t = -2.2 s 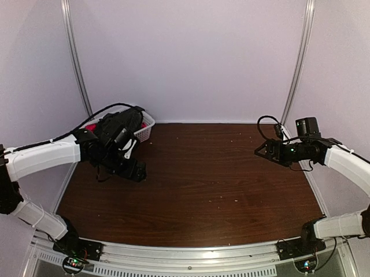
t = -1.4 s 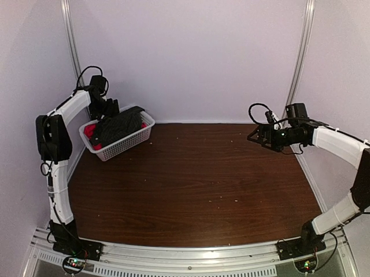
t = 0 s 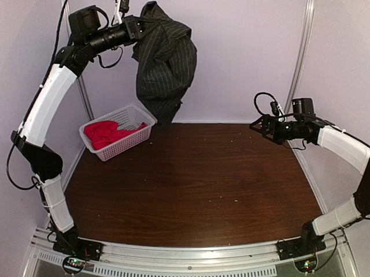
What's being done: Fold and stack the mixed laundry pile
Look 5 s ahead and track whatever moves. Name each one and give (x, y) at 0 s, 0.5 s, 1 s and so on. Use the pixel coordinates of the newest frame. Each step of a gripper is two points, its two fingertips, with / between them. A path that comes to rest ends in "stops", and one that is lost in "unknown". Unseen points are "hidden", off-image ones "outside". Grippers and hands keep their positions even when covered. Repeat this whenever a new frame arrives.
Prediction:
dark pinstriped shirt: (165, 62) (196, 156) (201, 178) (201, 176) (204, 168) (204, 166) (204, 163) (204, 153) (205, 146) (213, 143) (228, 144)
left gripper: (159, 24)/(159, 21) (137, 126)/(142, 122) (148, 159)/(153, 155) (162, 172)/(167, 169) (157, 173)/(161, 170) (186, 139)/(193, 136) (194, 140)/(197, 138) (204, 113)/(205, 110) (210, 96)/(210, 92) (183, 111)/(184, 107) (146, 165)/(150, 159)
right gripper: (249, 126)/(251, 129) (251, 129)/(253, 133) (237, 158)/(241, 161) (224, 180)/(230, 184) (231, 154)/(238, 159) (232, 144)/(246, 152) (232, 144)/(245, 153) (216, 133)/(224, 142) (203, 116)/(207, 123) (218, 84)/(220, 87) (247, 50)/(247, 53)

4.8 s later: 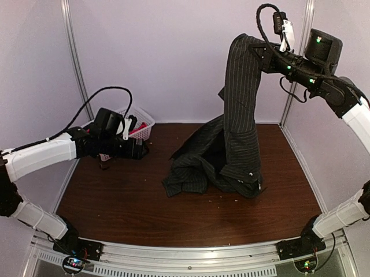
dark pinstriped shirt: (227, 141) (230, 149) (228, 149) (221, 151) (222, 156) (225, 150) (228, 130) (210, 134) (200, 166) (201, 166) (206, 148)
left gripper: (145, 156)/(149, 150) (154, 173)/(160, 167) (182, 155)/(193, 148) (188, 158)/(198, 152) (194, 153)/(201, 148) (189, 131)/(190, 129) (163, 88)/(164, 85) (147, 101)/(148, 98) (151, 138)/(153, 136) (169, 138)/(171, 135) (169, 115)/(170, 111)
right gripper: (249, 46)/(249, 49) (243, 55)/(243, 58) (236, 58)/(236, 61) (220, 72)/(220, 75) (222, 87)/(222, 91) (246, 78)/(246, 82) (292, 47)/(293, 50) (284, 79)/(290, 85) (270, 146)/(285, 159) (245, 165)/(258, 176) (248, 134)/(257, 142)

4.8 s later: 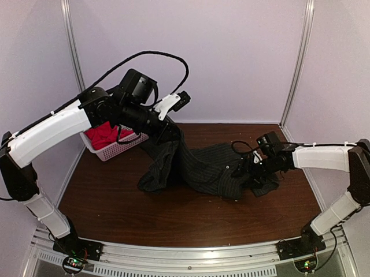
dark pinstriped shirt: (201, 166) (212, 127) (235, 96) (223, 120) (216, 166) (219, 188) (219, 188) (210, 186) (208, 186) (207, 186) (205, 185)
left gripper: (179, 138)/(180, 135) (157, 88)/(158, 84) (138, 42)/(138, 39) (138, 41)/(138, 37) (144, 89)/(148, 84) (161, 137)/(169, 132) (175, 171)/(180, 169) (150, 172)/(154, 171) (148, 171)/(152, 170) (145, 171)/(148, 169) (140, 170)/(144, 169)
right gripper: (231, 175)/(244, 185) (268, 88)/(272, 93) outside (293, 35)/(293, 39) (274, 73)/(283, 78) (251, 122)/(266, 128) (242, 156)/(254, 158) (242, 148)/(252, 151) (236, 144)/(243, 147) (231, 142)/(237, 145) (244, 139)/(249, 143)

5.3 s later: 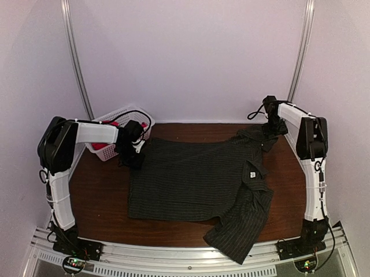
dark pinstriped shirt: (203, 185) (203, 185) (203, 184) (201, 184) (200, 184) (200, 184) (202, 184) (202, 184) (203, 184) (207, 174) (210, 166)
left gripper: (137, 169)/(140, 168) (137, 169)/(140, 168) (136, 169)/(139, 168) (133, 168)/(137, 167) (132, 168)/(135, 167) (132, 168)/(135, 167) (131, 168)/(135, 167) (135, 169)/(139, 168) (144, 174)/(148, 172) (148, 170)/(152, 168) (145, 154)/(150, 150)
right gripper: (264, 134)/(269, 137) (248, 142)/(261, 142) (237, 167)/(247, 167) (254, 166)/(261, 167) (240, 156)/(253, 156) (232, 173)/(237, 175) (260, 168)/(271, 166) (270, 168)/(284, 165) (252, 176)/(266, 176) (255, 161)/(268, 163) (263, 137)/(275, 142)

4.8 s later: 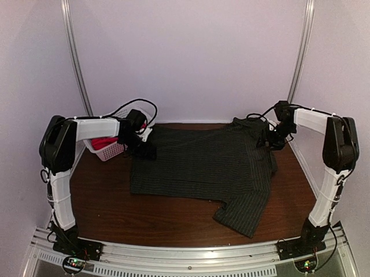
left gripper: (152, 160)/(156, 158) (132, 142)/(137, 135) (128, 166)/(133, 159) (130, 181)/(135, 175) (129, 187)/(134, 181) (127, 194)/(132, 189) (131, 195)/(135, 192) (130, 194)/(133, 192) (128, 182)/(130, 180) (132, 171)/(134, 169) (136, 167)/(140, 165)
right gripper: (257, 147)/(269, 150) (276, 118)/(285, 127) (263, 171)/(276, 183) (256, 210)/(266, 220) (256, 218)/(260, 221) (258, 210)/(260, 212) (259, 202)/(261, 204) (263, 199)/(265, 202) (267, 181)/(268, 183) (263, 159)/(265, 161) (259, 155)/(263, 160)

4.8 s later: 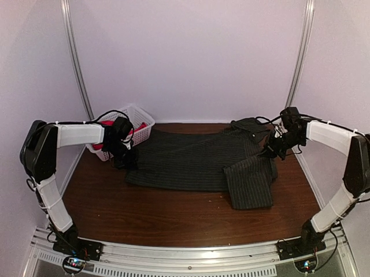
dark pinstriped shirt: (209, 162) (209, 161) (209, 160) (209, 160) (209, 160) (208, 160) (208, 160) (207, 159) (205, 163) (201, 173) (200, 176)
left gripper: (134, 170)/(137, 168) (141, 162)/(147, 160) (172, 174)/(181, 172) (183, 183)/(193, 180) (170, 178)/(180, 174) (159, 175)/(168, 170) (154, 175)/(162, 172) (150, 176)/(155, 174) (145, 183)/(149, 181) (140, 201)/(145, 199) (148, 187)/(156, 184)
right gripper: (258, 154)/(260, 156) (263, 159)/(271, 167) (267, 178)/(280, 190) (265, 193)/(277, 202) (264, 193)/(272, 198) (265, 185)/(268, 188) (256, 178)/(261, 184) (246, 172)/(254, 180) (243, 170)/(254, 180) (253, 177)/(266, 186) (239, 162)/(251, 169)

